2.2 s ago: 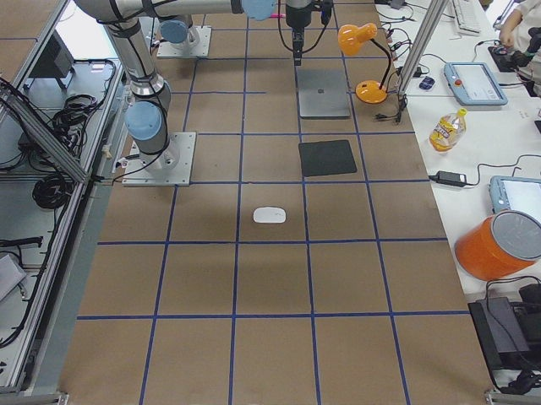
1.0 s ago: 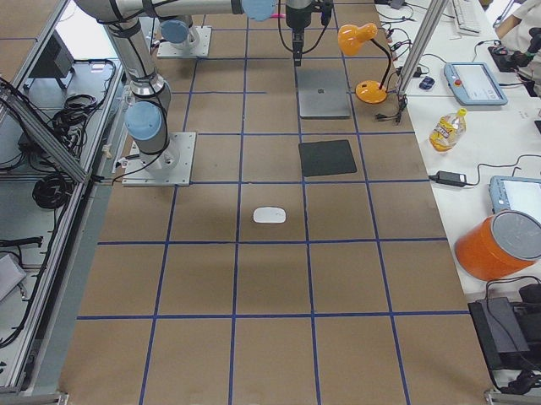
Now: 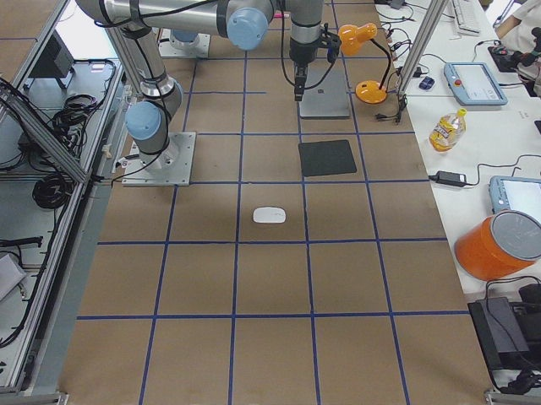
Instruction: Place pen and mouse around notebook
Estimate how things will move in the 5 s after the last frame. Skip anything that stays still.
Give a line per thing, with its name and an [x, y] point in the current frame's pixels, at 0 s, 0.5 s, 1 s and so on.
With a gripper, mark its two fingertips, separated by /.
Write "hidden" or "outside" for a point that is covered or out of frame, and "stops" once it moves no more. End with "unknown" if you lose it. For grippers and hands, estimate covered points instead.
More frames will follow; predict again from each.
white computer mouse: [270, 215] [270, 215] [270, 215] [270, 215] [270, 215] [270, 215] [281, 204] [304, 180] [319, 163] [327, 153] [326, 153]
pink pen: [276, 16] [276, 16] [276, 16] [276, 16] [276, 16] [276, 16] [276, 14] [276, 11] [280, 12] [285, 19] [281, 39]
right gripper: [298, 101]/[299, 93] [287, 150]/[288, 141] [276, 199]/[277, 188] [270, 223]/[271, 211] [270, 224]/[271, 211] [270, 224]/[271, 210] [281, 212]/[281, 198] [305, 188]/[303, 175] [321, 170]/[319, 157] [330, 160]/[328, 148] [330, 160]/[328, 148]
left gripper: outside outside outside outside outside [276, 19]/[276, 13] [276, 17]/[276, 12] [276, 13]/[276, 9] [281, 13]/[280, 10] [287, 20]/[283, 18] [283, 39]/[279, 38]

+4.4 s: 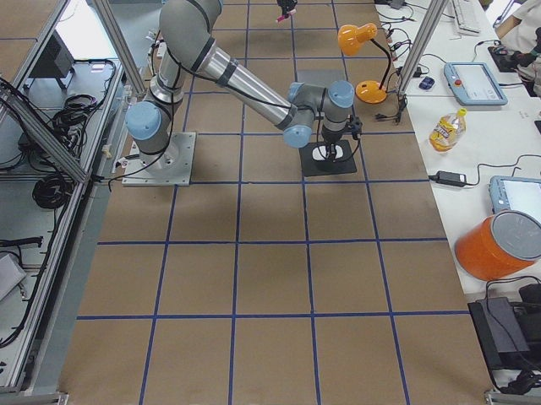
pink pen: [286, 15] [282, 35] [278, 55] [274, 75] [276, 86] [277, 93] stops
right gripper: [330, 159]/[328, 148] [330, 160]/[328, 148] [330, 161]/[328, 148] [330, 161]/[328, 148] [323, 127]/[324, 117] [314, 95]/[317, 87] [300, 70]/[301, 63] [294, 62]/[295, 55] stops
left gripper: [287, 16]/[284, 13] [284, 35]/[280, 34] [280, 55]/[276, 54] [276, 74]/[271, 74] [282, 82]/[271, 81] [289, 82]/[274, 80] [299, 68]/[282, 66] outside outside outside outside

